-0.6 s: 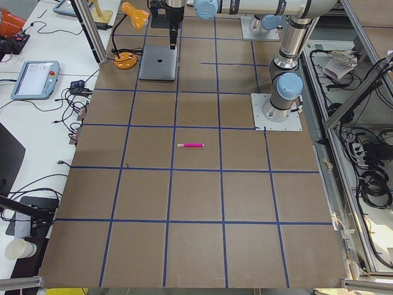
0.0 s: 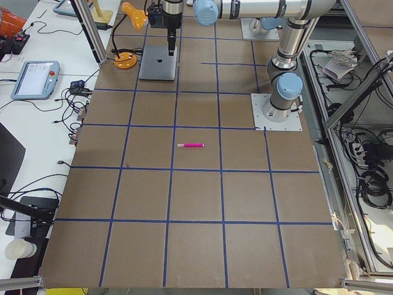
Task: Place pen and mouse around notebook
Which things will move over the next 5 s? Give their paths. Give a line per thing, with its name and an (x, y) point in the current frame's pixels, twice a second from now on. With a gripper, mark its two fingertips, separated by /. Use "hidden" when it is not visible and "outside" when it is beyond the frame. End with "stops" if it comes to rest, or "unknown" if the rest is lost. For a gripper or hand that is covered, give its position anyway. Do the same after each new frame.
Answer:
pink pen: (190, 145) (190, 145) (190, 145) (191, 144) (191, 142) (189, 128) (189, 111) (192, 90) (195, 68) (197, 60) (198, 62)
white computer mouse: (193, 2) (193, 2) (193, 2) (193, 2) (193, 2) (193, 2) (193, 2) hidden hidden hidden (168, 13)
right gripper: (171, 55)/(171, 53) (171, 96)/(171, 93) (170, 137)/(170, 133) (175, 146)/(175, 143) (182, 145)/(182, 141) (181, 132)/(180, 128) (183, 115)/(181, 112) (188, 94)/(186, 92) (194, 72)/(191, 71) (197, 64)/(193, 63) (199, 66)/(193, 65)
left gripper: outside outside outside outside outside outside (195, 6)/(194, 1) outside outside outside (169, 16)/(168, 10)

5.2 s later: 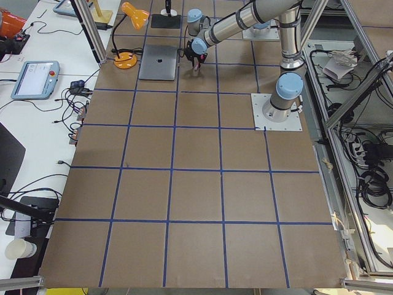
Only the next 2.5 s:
right gripper: (200, 67)/(193, 66) (191, 58)/(187, 58) (183, 50)/(180, 50) (174, 44)/(172, 44) (169, 43)/(167, 43) (169, 44)/(167, 44)

